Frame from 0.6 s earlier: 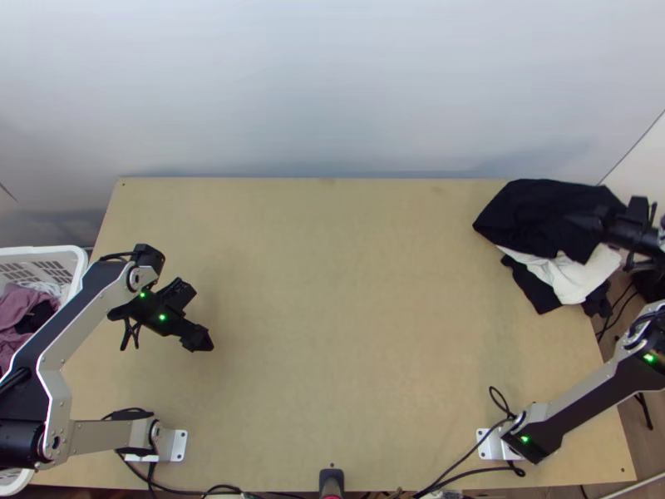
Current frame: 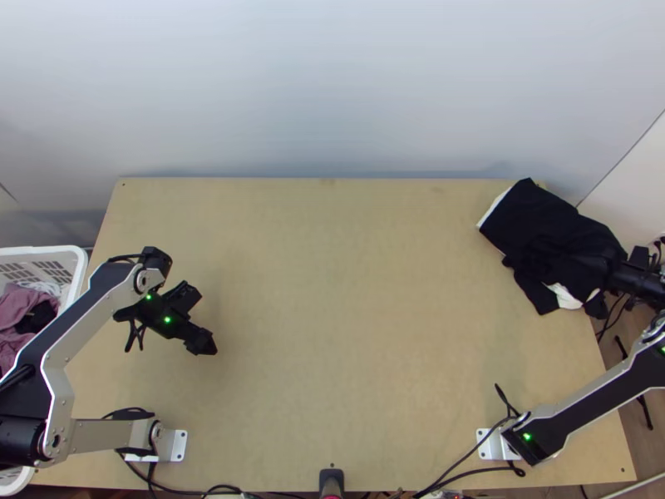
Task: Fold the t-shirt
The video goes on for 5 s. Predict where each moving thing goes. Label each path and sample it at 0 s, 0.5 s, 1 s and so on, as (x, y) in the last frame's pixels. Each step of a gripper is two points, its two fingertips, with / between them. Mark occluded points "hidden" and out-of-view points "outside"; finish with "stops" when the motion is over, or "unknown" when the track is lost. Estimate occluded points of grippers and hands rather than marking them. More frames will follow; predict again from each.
robot's left gripper: (196, 342)/(217, 355) (198, 342)/(220, 356) (200, 346)/(222, 360) (196, 345)/(221, 360) (181, 350)/(208, 364) (176, 348)/(204, 362) (174, 344)/(202, 358) (151, 325)/(186, 337) (114, 300)/(159, 309) (133, 303)/(174, 312) (142, 305)/(181, 315)
robot's right gripper: (569, 255)/(572, 263) (587, 243)/(595, 264) (615, 233)/(629, 248) (560, 209)/(560, 209) (540, 233)/(540, 233) (526, 220)/(555, 231) (532, 193)/(567, 201) (531, 225)/(580, 226) (514, 276)/(563, 276) (497, 298)/(544, 295) (489, 302)/(535, 297)

